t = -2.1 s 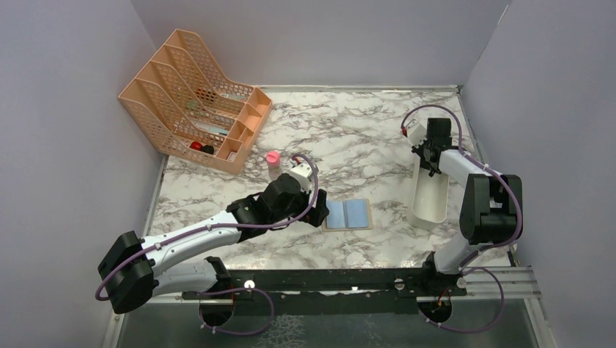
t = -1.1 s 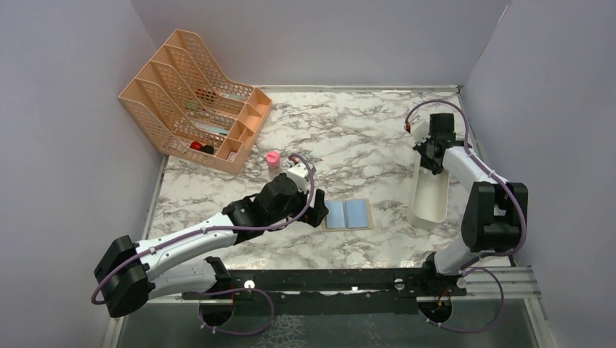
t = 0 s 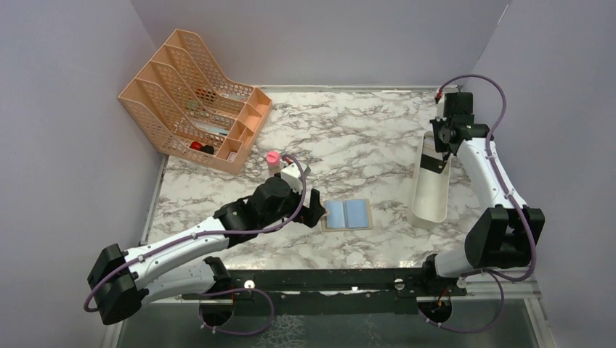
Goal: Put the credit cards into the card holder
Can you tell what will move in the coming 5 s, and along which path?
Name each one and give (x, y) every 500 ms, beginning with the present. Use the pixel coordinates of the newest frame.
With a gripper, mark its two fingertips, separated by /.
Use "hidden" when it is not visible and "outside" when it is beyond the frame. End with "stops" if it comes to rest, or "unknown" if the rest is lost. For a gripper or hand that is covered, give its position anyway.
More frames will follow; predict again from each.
black credit card: (437, 143) (422, 140) (383, 168) (352, 196) (351, 205) (351, 209) stops
robot's left gripper: (301, 198)/(324, 209) (302, 199)/(321, 208) (306, 208)/(321, 213) (319, 217)/(322, 218) (329, 221)/(329, 221) (324, 223)/(324, 223) (323, 224)/(323, 224) (342, 212)/(343, 213) (339, 216)/(340, 216) (334, 215)/(335, 216) (332, 216)/(332, 216)
robot's right gripper: (445, 146)/(445, 146) (428, 135)/(428, 135) (389, 166)/(389, 166) (357, 199)/(357, 199) (356, 205)/(356, 205) (358, 211)/(358, 211) (362, 208)/(362, 208) stops

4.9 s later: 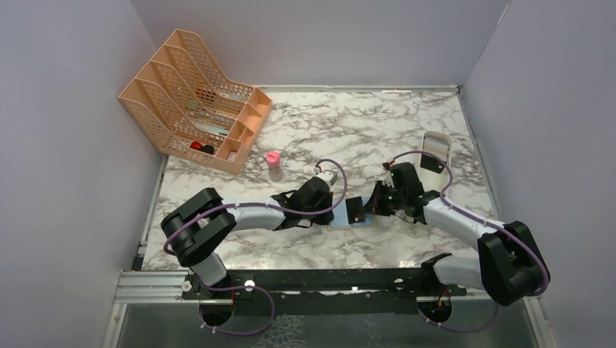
black credit card: (355, 210) (356, 208) (353, 211) (352, 212) (347, 213) (339, 214) (333, 214) stops
robot's left gripper: (332, 216)/(332, 216) (332, 216)/(332, 216) (332, 216)/(332, 216) (332, 216)/(332, 216) (330, 217)/(332, 217) (328, 219)/(329, 219) (324, 220)/(327, 221) (317, 218)/(318, 218) (317, 219)/(318, 219) (315, 219)/(316, 219) (329, 217)/(329, 217)
robot's right gripper: (363, 210)/(363, 210) (364, 207)/(364, 207) (362, 212)/(362, 212) (360, 213)/(360, 213) (353, 214)/(354, 214) (343, 217)/(345, 217) (336, 214)/(342, 214) (335, 211)/(342, 211) (329, 212)/(335, 212) (338, 206)/(346, 206) (345, 206)/(355, 207)

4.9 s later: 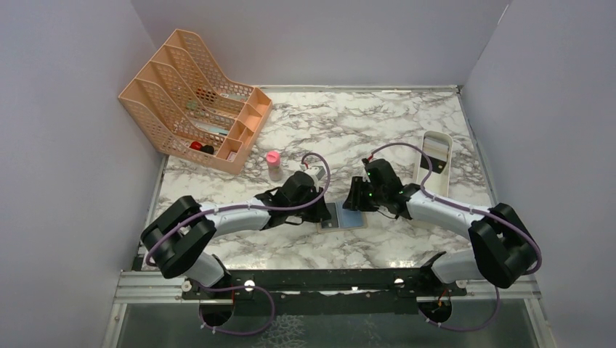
robot's right gripper: (344, 205)/(354, 206) (347, 207)/(357, 208) (349, 208)/(359, 209) (348, 209)/(356, 210) (341, 211)/(348, 211) (332, 211)/(338, 211) (337, 212)/(344, 212) (356, 198)/(366, 198) (381, 147)/(395, 149) (418, 138)/(432, 138) (426, 154)/(440, 149)

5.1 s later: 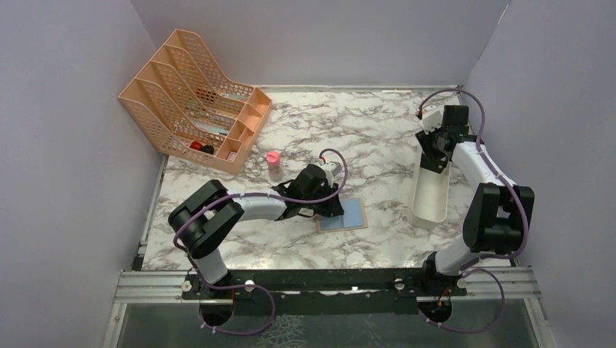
robot's right gripper: (428, 154)/(441, 148) (430, 157)/(440, 148) (432, 161)/(440, 151) (432, 160)/(439, 152) (434, 158)/(438, 152) (437, 152)/(440, 148) (437, 154)/(442, 148) (434, 161)/(440, 154) (437, 157)/(442, 152) (440, 152)/(441, 150) (442, 150)/(442, 150)

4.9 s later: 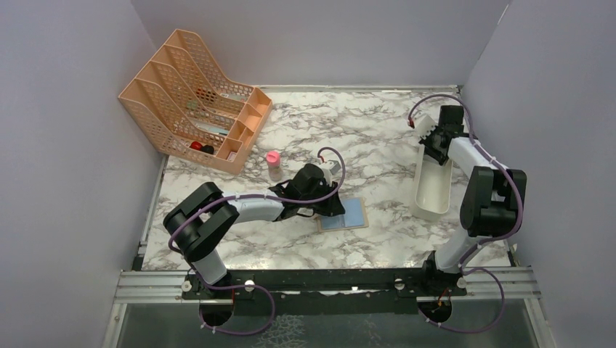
black credit card: (437, 156) (438, 149) (437, 134) (405, 137) (373, 183) (354, 203) (349, 211) (347, 212) (345, 213) stops
robot's left gripper: (342, 210)/(344, 211) (341, 211)/(343, 212) (340, 210)/(342, 211) (328, 201)/(330, 202) (324, 206)/(324, 206) (329, 210)/(329, 210) (321, 215)/(321, 215) (317, 217)/(317, 217) stops
robot's right gripper: (442, 150)/(442, 150) (443, 148)/(443, 148) (441, 133)/(441, 133) (409, 139)/(409, 139) (379, 187)/(379, 187) (359, 205)/(359, 205) (355, 211)/(355, 211) (353, 212)/(353, 212) stops

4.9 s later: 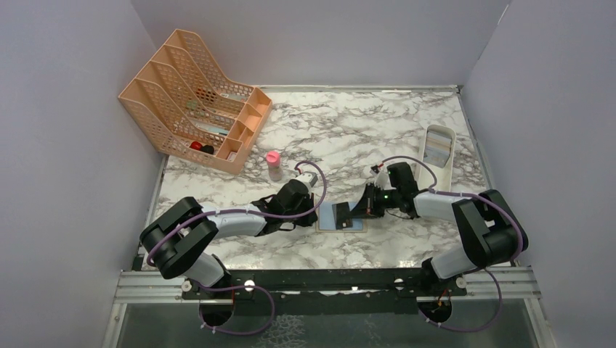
black credit card: (343, 215) (341, 213) (337, 216) (335, 217) (321, 217) stops
robot's right gripper: (349, 215)/(349, 215) (348, 212)/(348, 212) (341, 216)/(345, 218) (337, 216)/(342, 217) (321, 219)/(325, 220) (321, 215)/(329, 215) (331, 213)/(342, 213) (336, 211)/(347, 211) (337, 211)/(349, 211) (334, 212)/(344, 212) (322, 212)/(331, 212)

